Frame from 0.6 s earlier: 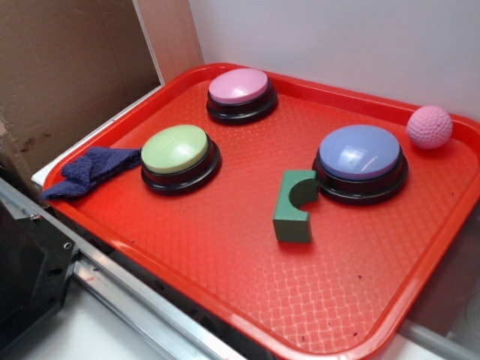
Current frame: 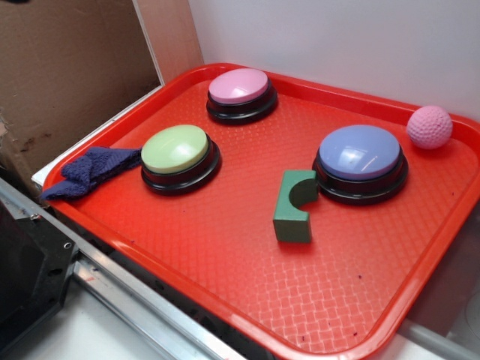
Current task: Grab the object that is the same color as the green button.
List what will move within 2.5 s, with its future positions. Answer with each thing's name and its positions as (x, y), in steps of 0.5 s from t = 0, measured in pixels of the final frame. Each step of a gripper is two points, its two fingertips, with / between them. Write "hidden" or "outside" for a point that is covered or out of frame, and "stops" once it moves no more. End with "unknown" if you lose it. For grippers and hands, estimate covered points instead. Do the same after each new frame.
robot's right gripper: outside/(28, 1) (95, 51)/(144, 69) (194, 138)/(257, 153) (248, 204)/(313, 222) (273, 223)/(337, 241) (270, 222)/(318, 240)

